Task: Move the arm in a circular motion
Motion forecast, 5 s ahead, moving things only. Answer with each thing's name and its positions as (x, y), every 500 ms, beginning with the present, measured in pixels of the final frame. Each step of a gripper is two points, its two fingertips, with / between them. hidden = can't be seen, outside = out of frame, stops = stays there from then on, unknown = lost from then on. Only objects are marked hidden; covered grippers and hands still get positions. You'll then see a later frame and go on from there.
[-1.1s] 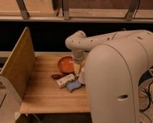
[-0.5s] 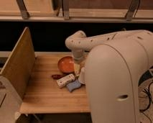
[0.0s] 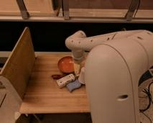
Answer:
robot's right gripper: (77, 73)/(82, 60) (77, 73)/(82, 60) (77, 73)/(82, 60) (72, 67)/(73, 54) (59, 68)/(56, 56) (59, 71)/(57, 59) (73, 69)/(74, 55) (74, 63)/(74, 50) (63, 68)/(60, 56) (60, 75)/(58, 60) (74, 72)/(77, 55)

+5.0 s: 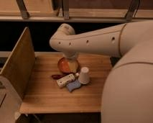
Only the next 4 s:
robot's right gripper: (74, 72)/(77, 55) (80, 63)/(84, 47) (64, 66)/(64, 52) (59, 75)/(56, 61) (73, 77)/(74, 62) (85, 67)/(89, 53) (70, 68)/(71, 55) (61, 75)/(60, 61) (69, 73)/(72, 56)

